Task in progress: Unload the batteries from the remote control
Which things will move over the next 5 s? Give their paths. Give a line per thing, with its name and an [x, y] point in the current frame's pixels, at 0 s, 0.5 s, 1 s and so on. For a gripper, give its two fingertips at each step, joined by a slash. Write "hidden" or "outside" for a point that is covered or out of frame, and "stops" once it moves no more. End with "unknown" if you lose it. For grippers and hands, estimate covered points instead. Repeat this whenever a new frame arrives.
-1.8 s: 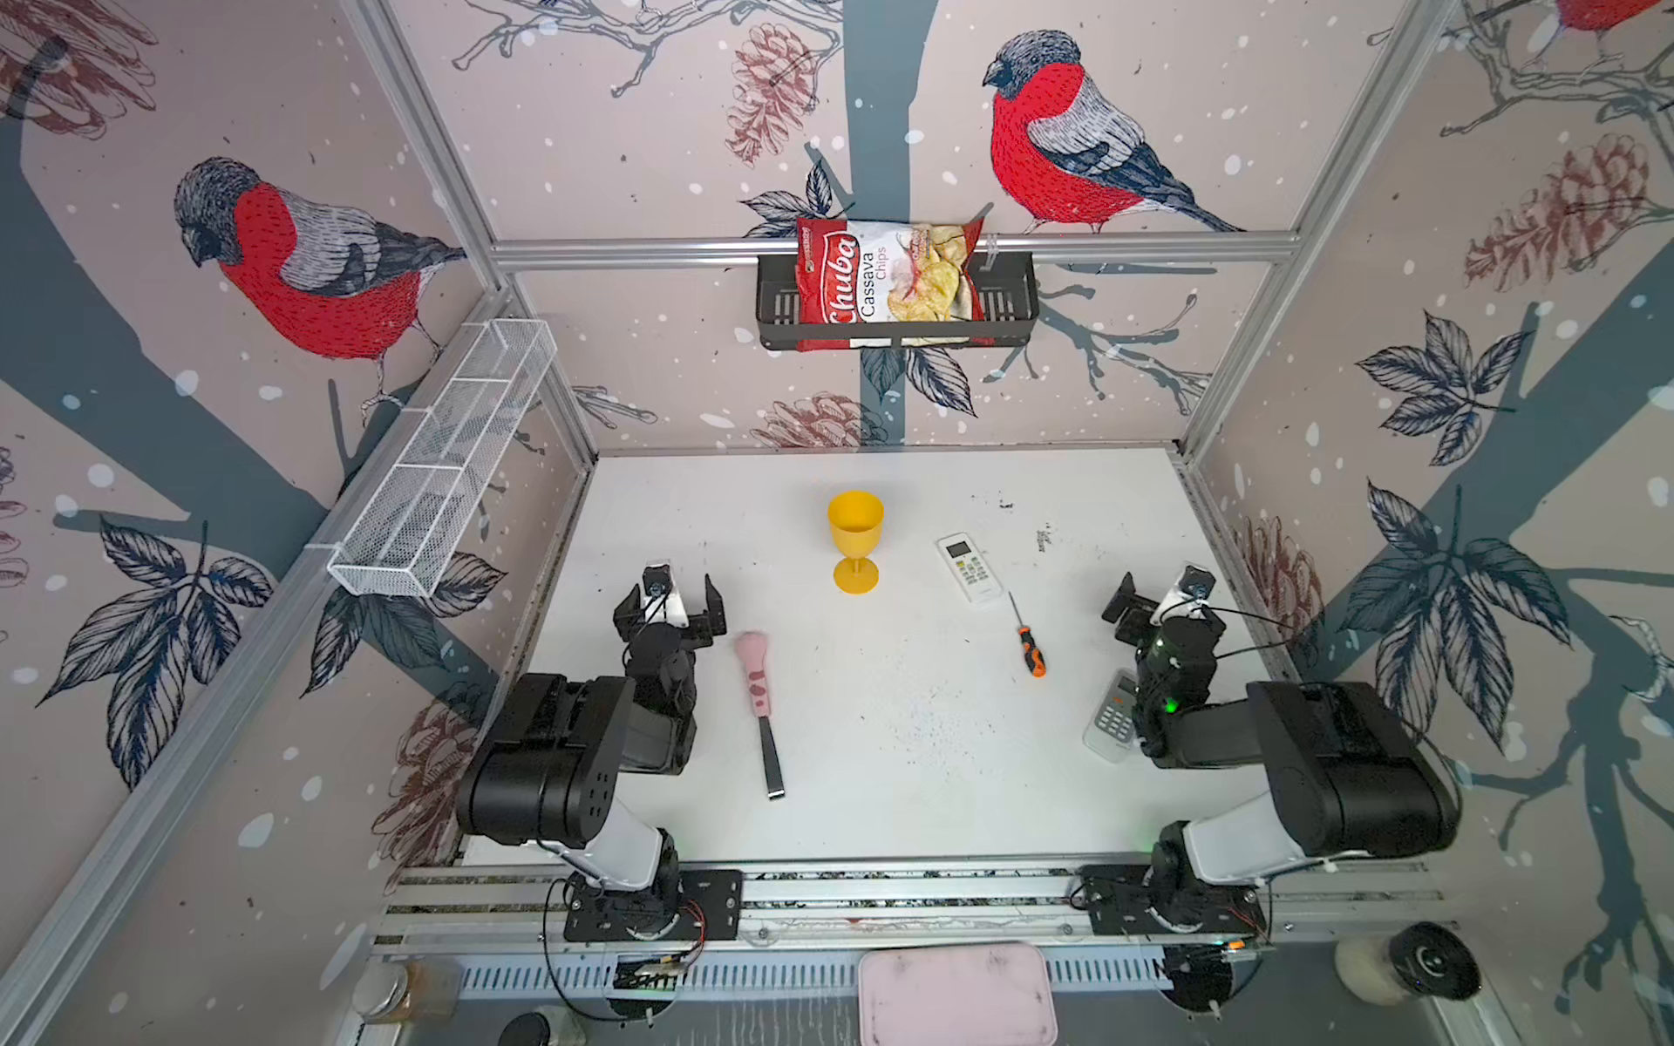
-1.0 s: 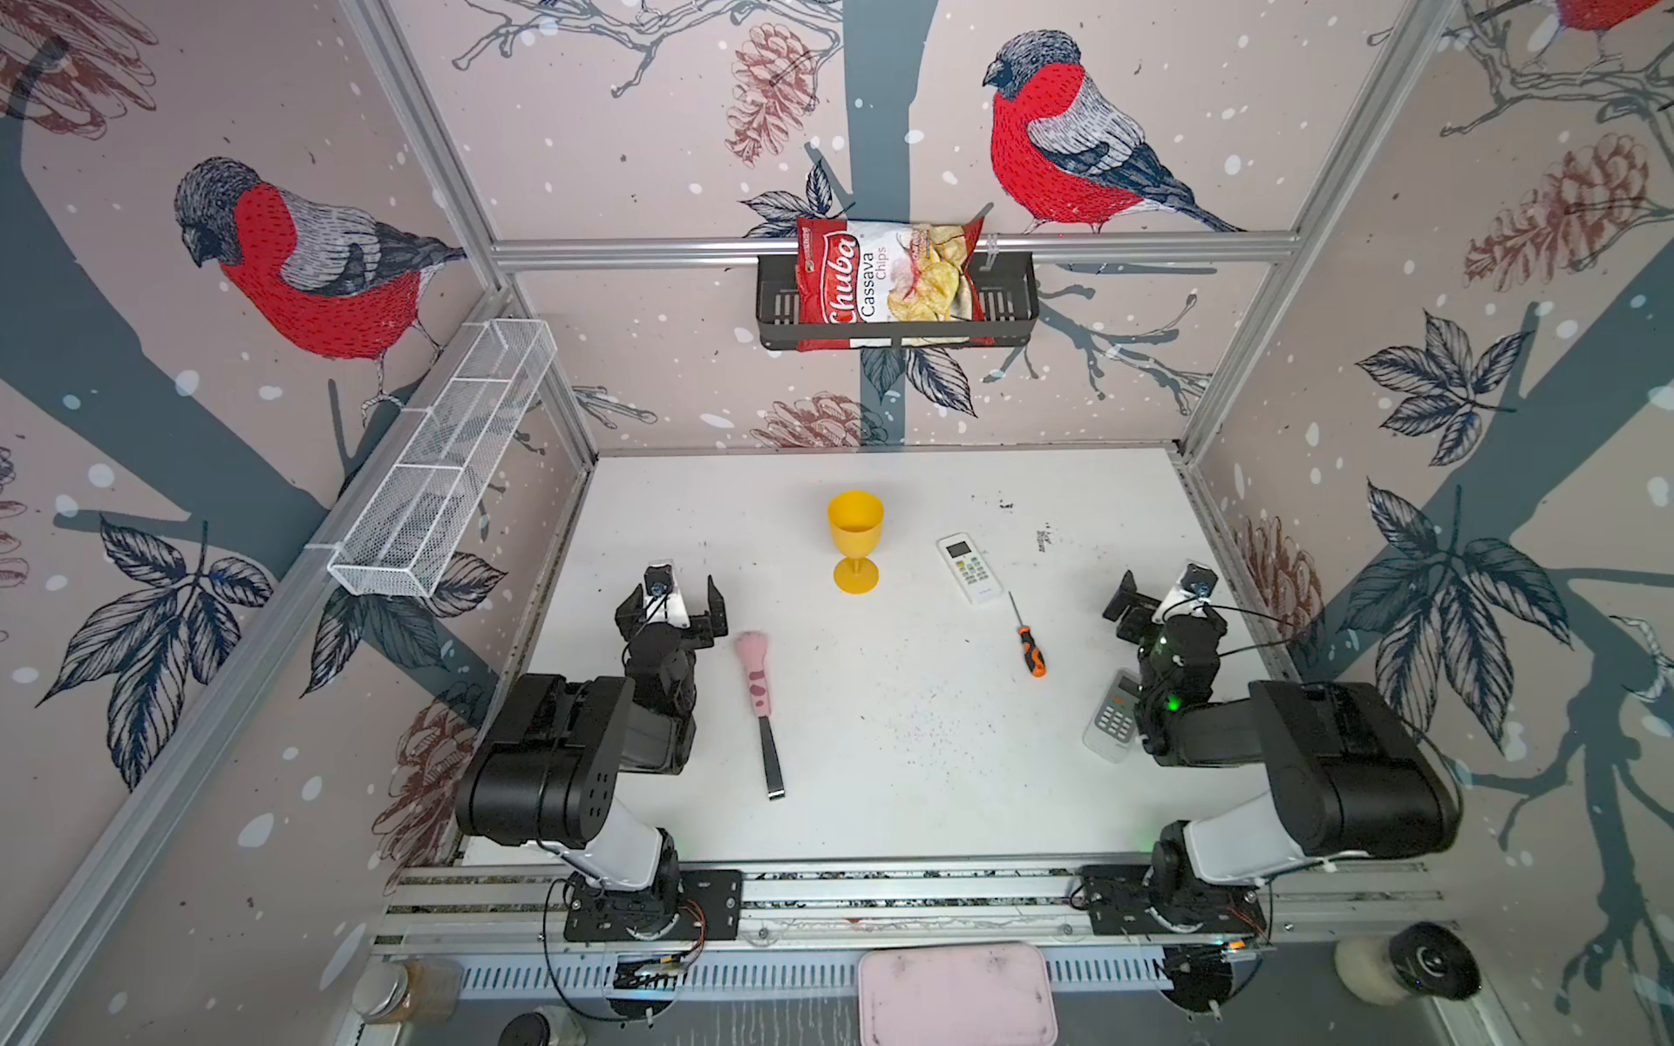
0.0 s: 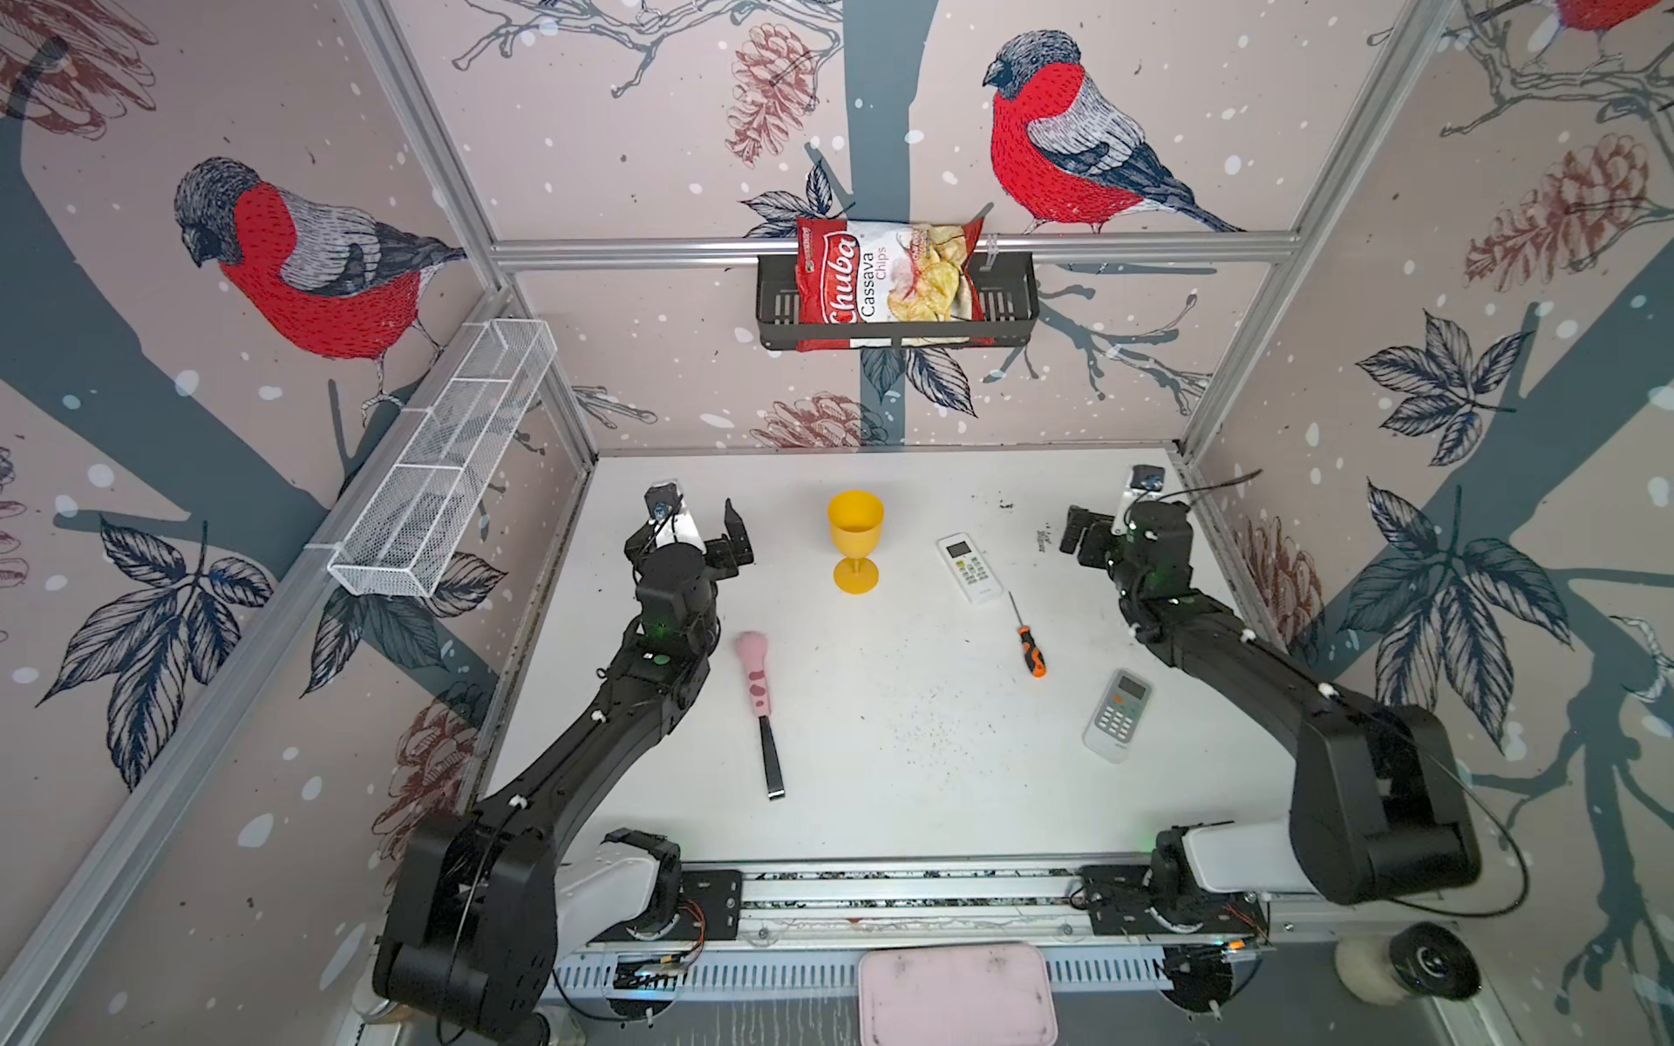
white remote control: [968, 567] [968, 567] [968, 567] [968, 567] [981, 570] [1007, 539] [1012, 504] [1000, 474] [978, 460] [965, 458] [964, 459]
robot's left gripper: [659, 517]/[729, 503] [687, 554]/[750, 531] [719, 570]/[778, 552] [727, 569]/[784, 552] [738, 568]/[795, 554] [817, 509]/[863, 514] [910, 462]/[936, 484] [941, 439]/[949, 456] [950, 437]/[957, 453] stops
robot's right gripper: [1072, 510]/[1136, 521] [959, 544]/[1012, 528] [941, 576]/[986, 553] [936, 559]/[972, 541] [950, 558]/[973, 547] [973, 511]/[997, 506] [991, 454]/[1005, 450] [988, 426]/[994, 418] [959, 411]/[961, 403] [945, 411]/[943, 403] [940, 415]/[939, 406]

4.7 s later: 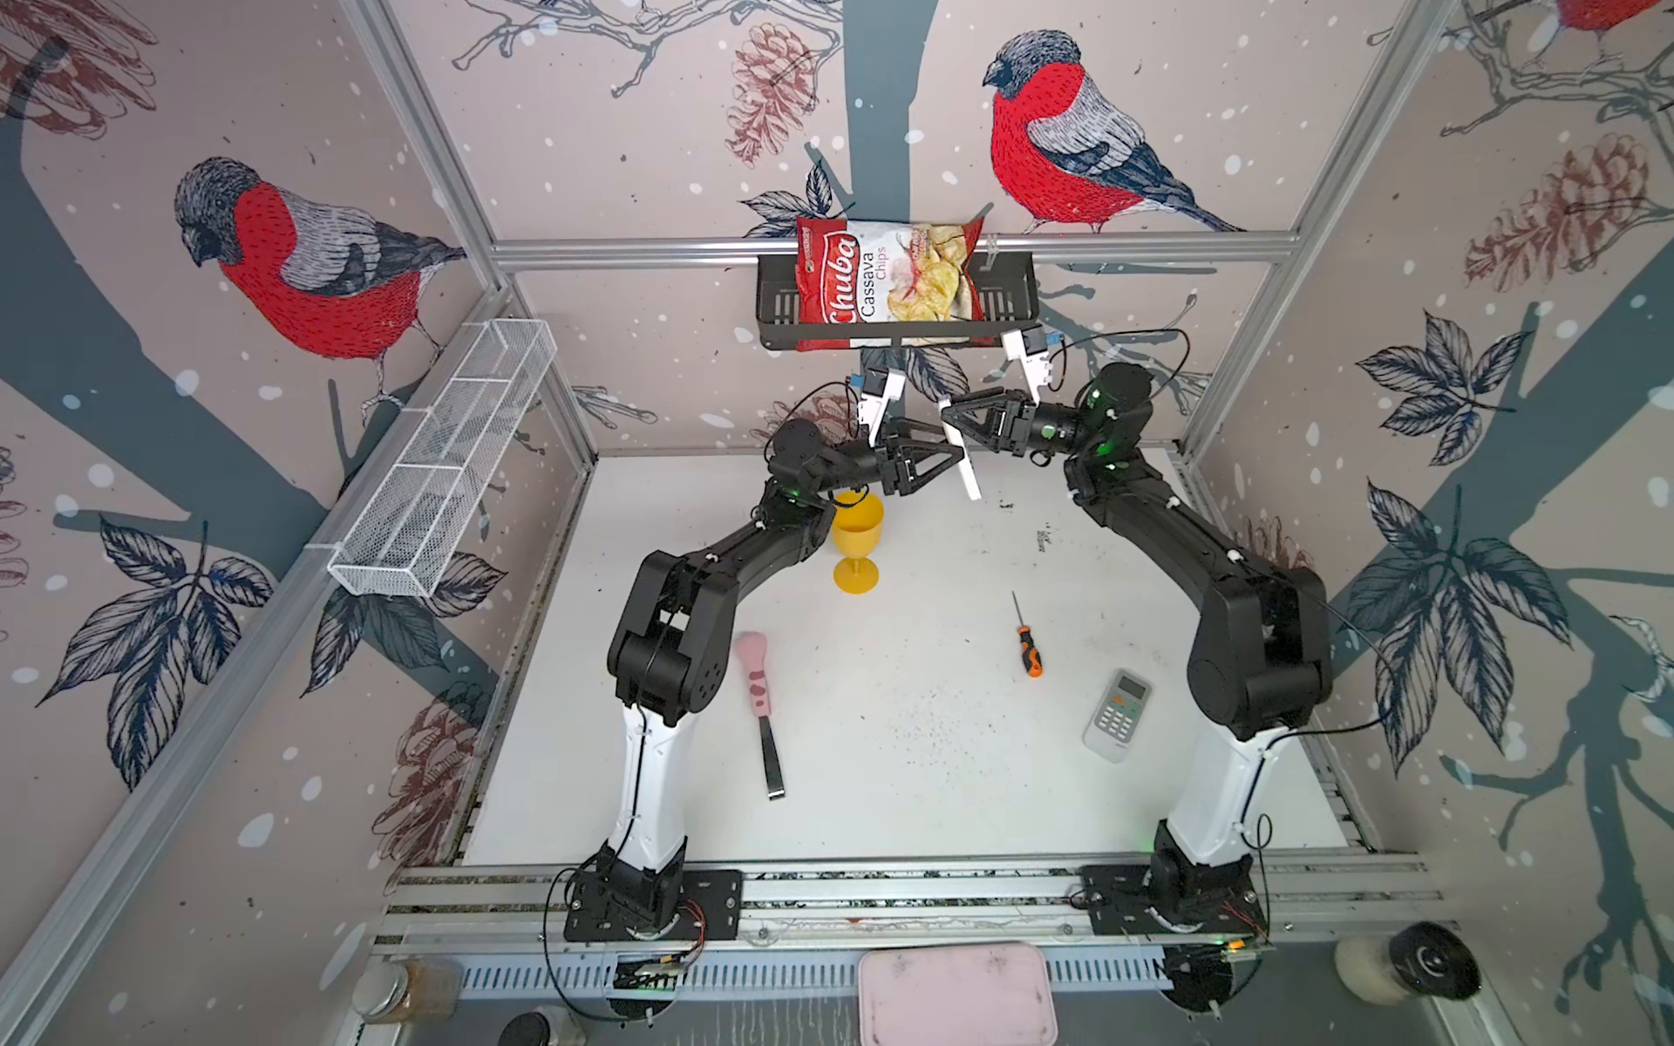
white remote control: [963, 458] [965, 460] [967, 462] [983, 482] [957, 568] [939, 601] [931, 618] [929, 622] hidden [913, 620] [913, 620]
white battery cover: hidden hidden hidden hidden [947, 607] [931, 625] [924, 641] [926, 643] hidden hidden hidden
robot's left gripper: [958, 434]/[963, 452] [962, 440]/[965, 450] [961, 446]/[968, 459] [969, 466]/[989, 479] [946, 558]/[978, 567] [928, 588]/[959, 597] [916, 603]/[954, 616] [910, 620]/[956, 635] [926, 644]/[972, 655] [954, 623]/[1000, 634] [950, 590]/[988, 629]
robot's right gripper: [942, 412]/[941, 405] [941, 415]/[940, 405] [949, 425]/[949, 409] [1009, 419]/[1021, 414] [1067, 461]/[1100, 480] [1075, 495]/[1112, 520] stops

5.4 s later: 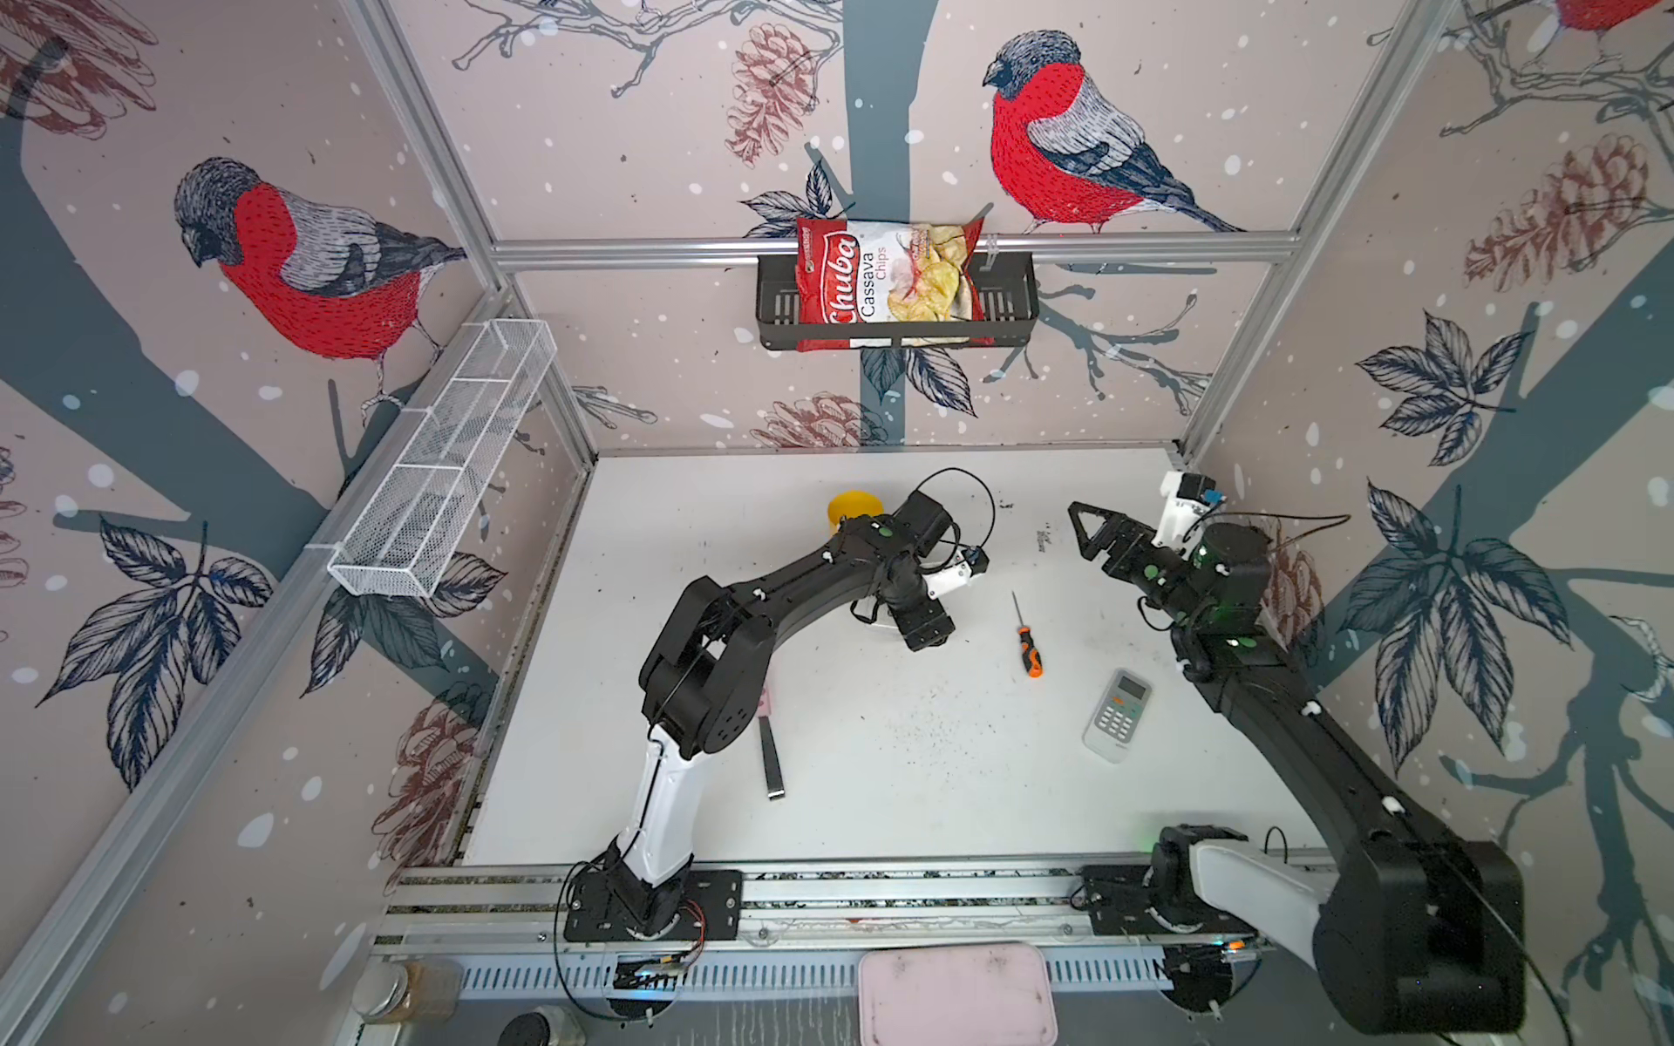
robot's left gripper: [921, 598]/[944, 643] [898, 604]/[919, 646] [892, 606]/[913, 646] [890, 618]/[905, 646] [890, 617]/[907, 648] [890, 618]/[905, 644] [892, 614]/[907, 643] [898, 627]/[912, 662] stops
robot's right gripper: [1074, 506]/[1112, 522] [1074, 506]/[1112, 519] [1075, 507]/[1112, 521] [1073, 510]/[1111, 523] [1073, 510]/[1109, 524] [1073, 511]/[1109, 525] [1053, 536]/[1088, 550] [989, 595]/[1016, 598] [943, 626]/[966, 623] stops

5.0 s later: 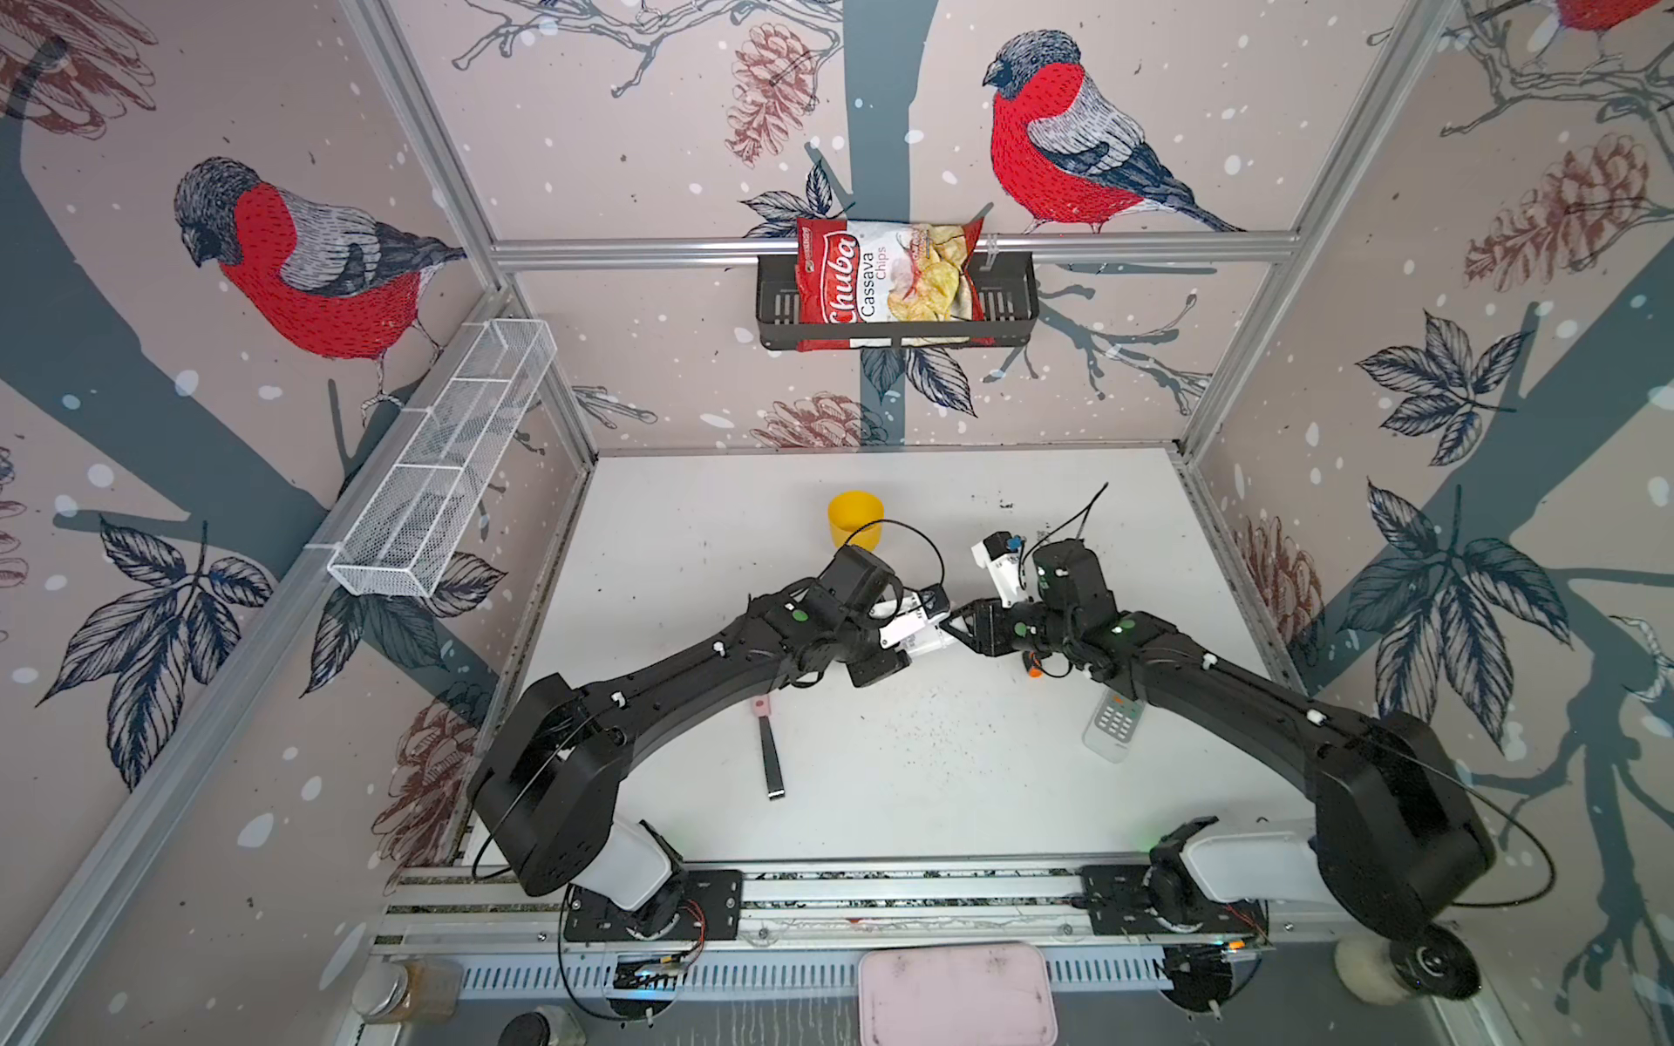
white battery cover: [934, 635] [934, 635] [934, 634] [934, 633] [934, 630] [934, 628] [934, 628] [938, 628] [919, 691] [905, 735] [905, 735]
robot's right gripper: [942, 623]/[955, 620] [946, 618]/[958, 616] [951, 619]/[966, 617] [942, 626]/[970, 621] [938, 625]/[954, 622] [943, 616]/[955, 614] [945, 614]/[952, 612] [947, 602]/[953, 600] [968, 604]/[980, 603] [989, 613]/[1001, 613] [998, 610]/[1016, 611]

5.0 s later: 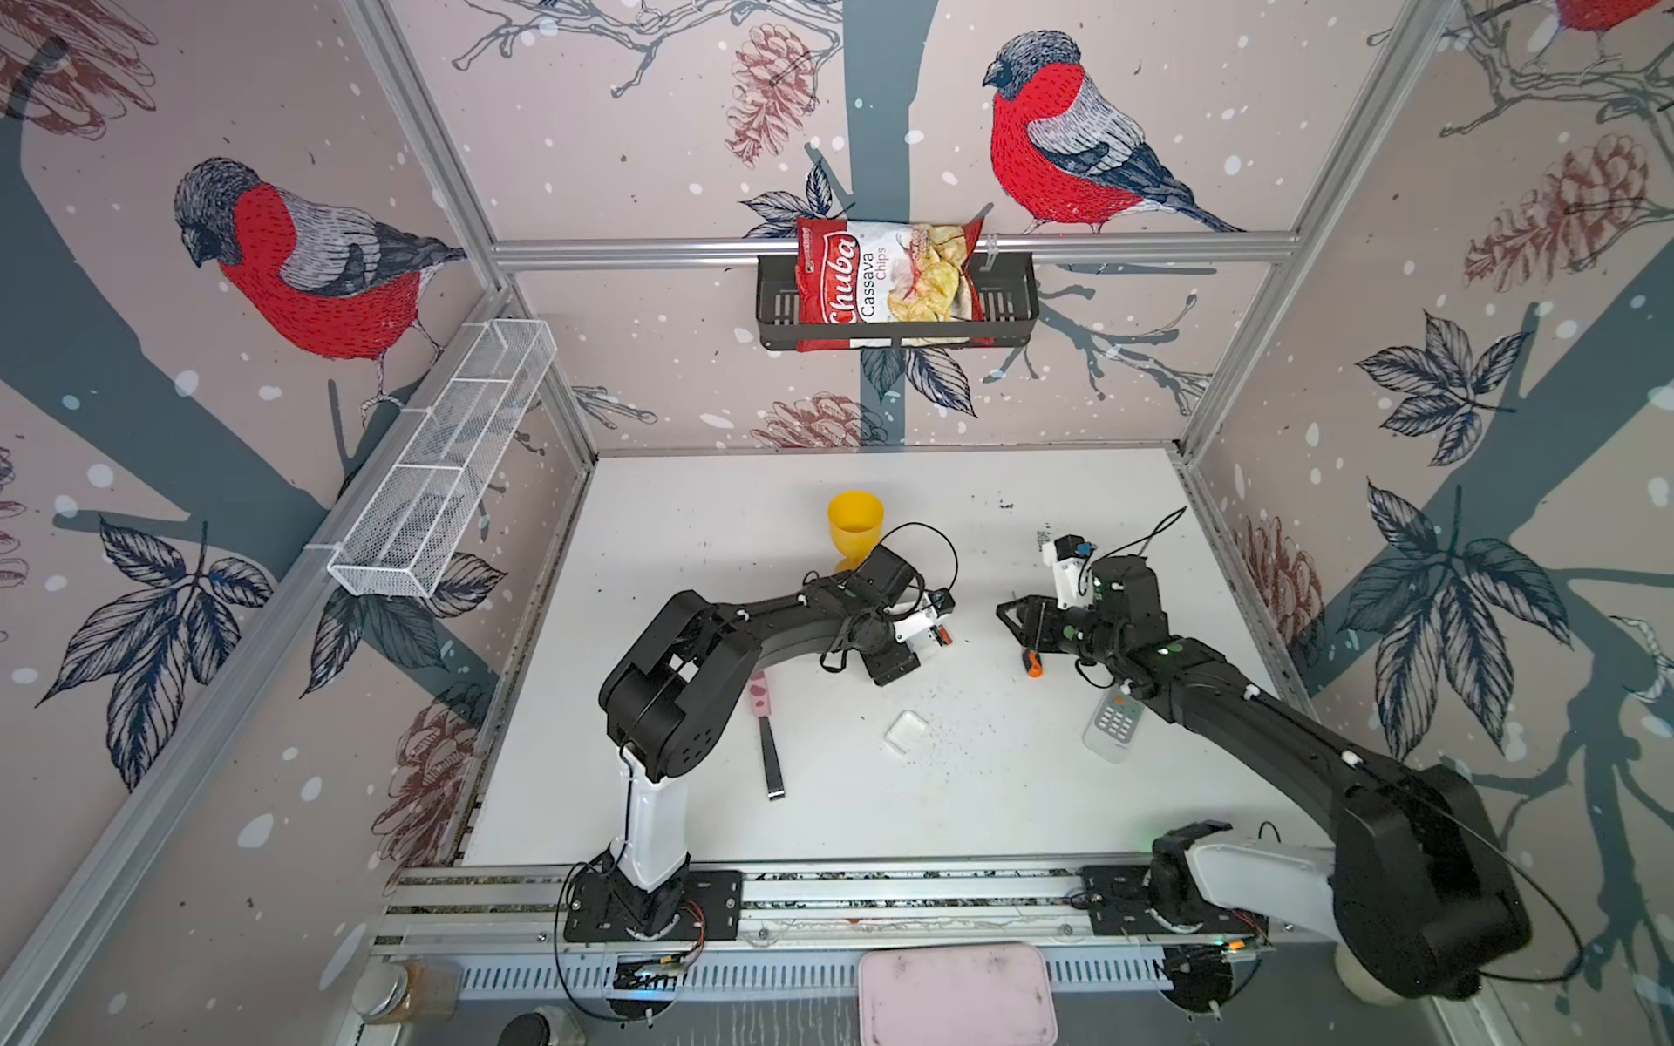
orange and black screwdriver: [1025, 638] [1025, 638] [1025, 638] [1009, 623] [994, 583] [953, 548] [913, 513] [911, 496] [904, 505] [894, 527] [891, 536]
robot's left gripper: [891, 631]/[910, 671] [886, 609]/[913, 666] [841, 549]/[900, 587] [799, 554]/[866, 559] [781, 568]/[845, 568] [788, 568]/[845, 561] [798, 550]/[848, 539] [789, 546]/[837, 534] [793, 553]/[832, 544] [806, 545]/[838, 535] [796, 549]/[824, 538]
robot's right gripper: [998, 610]/[1016, 611] [1021, 640]/[1050, 645] [1015, 655]/[1038, 657] [1012, 646]/[1025, 648] [990, 609]/[1005, 606] [953, 559]/[967, 549] [927, 541]/[939, 527] [919, 511]/[929, 498] [914, 528]/[922, 516] [913, 539]/[920, 526] [899, 543]/[907, 528]

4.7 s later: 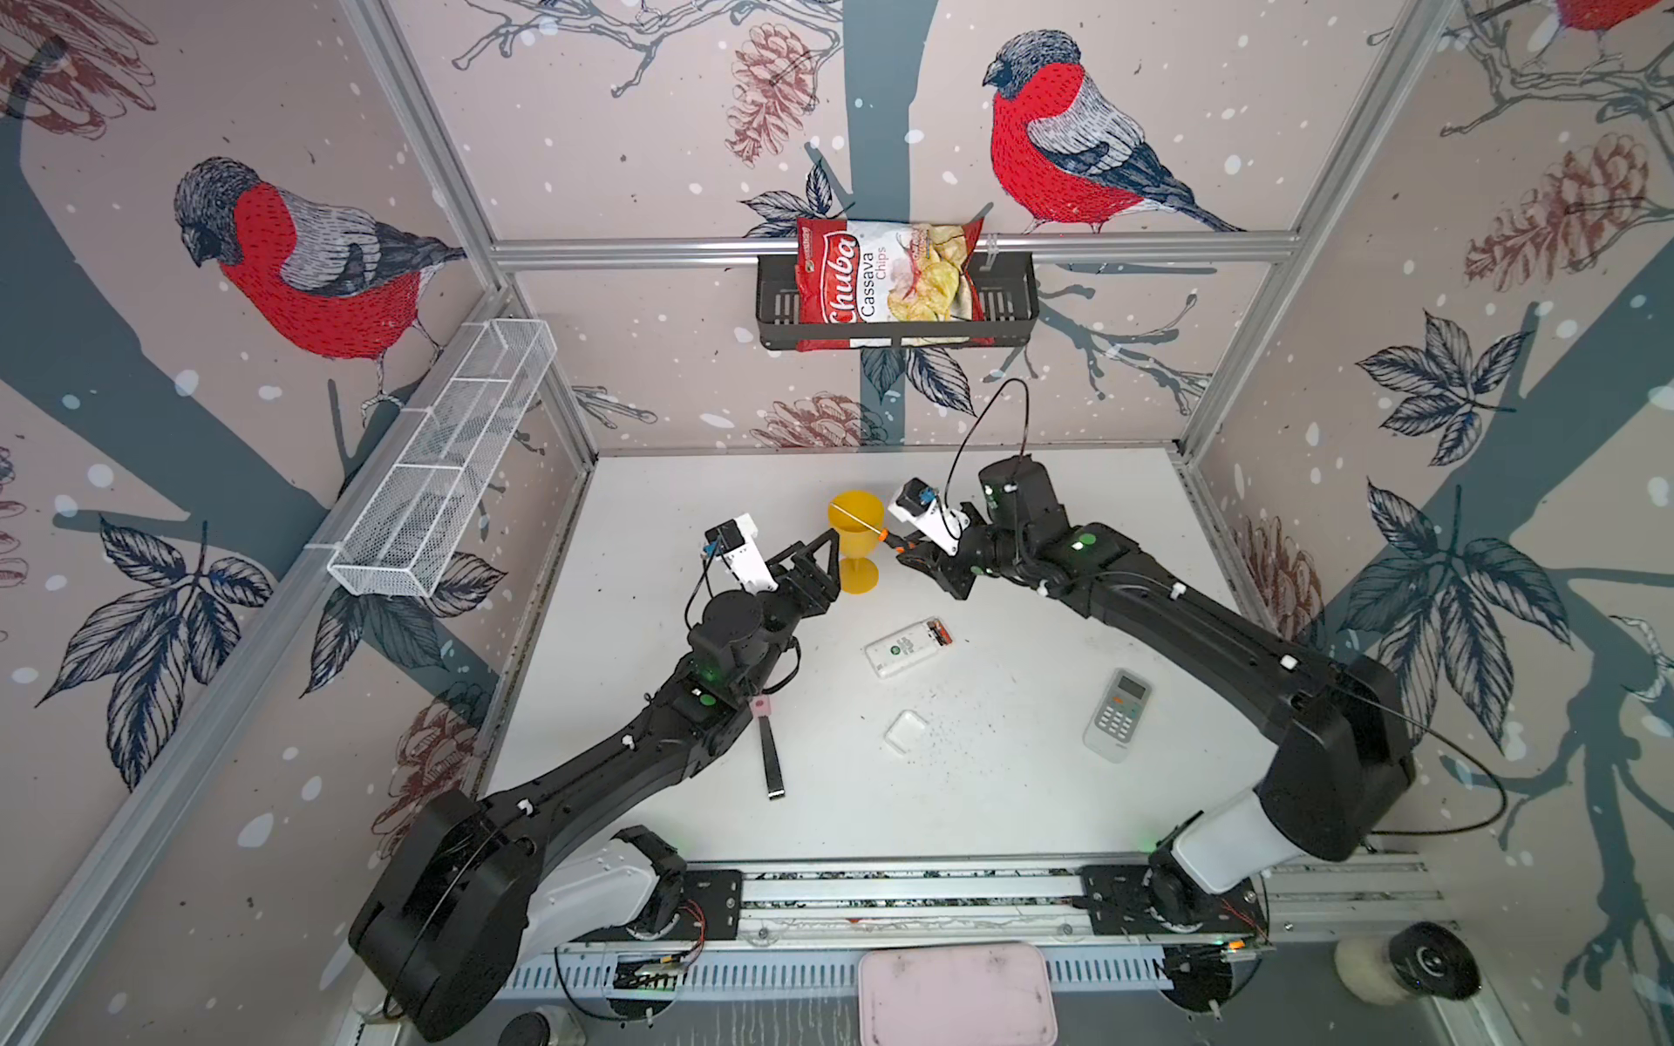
robot's left gripper: [803, 544]/[834, 533] [787, 545]/[815, 532] [822, 521]/[850, 505] [858, 505]/[874, 495] [879, 494]/[881, 493] [864, 497]/[866, 495] [862, 491]/[863, 490] [849, 480]/[850, 479] stops
robot's right gripper: [902, 556]/[909, 541] [897, 541]/[906, 526] [894, 546]/[903, 530] [901, 546]/[910, 531] [906, 549]/[915, 533] [921, 549]/[956, 509] [926, 546]/[941, 529] [911, 515]/[911, 509] [882, 504]/[880, 504] stops

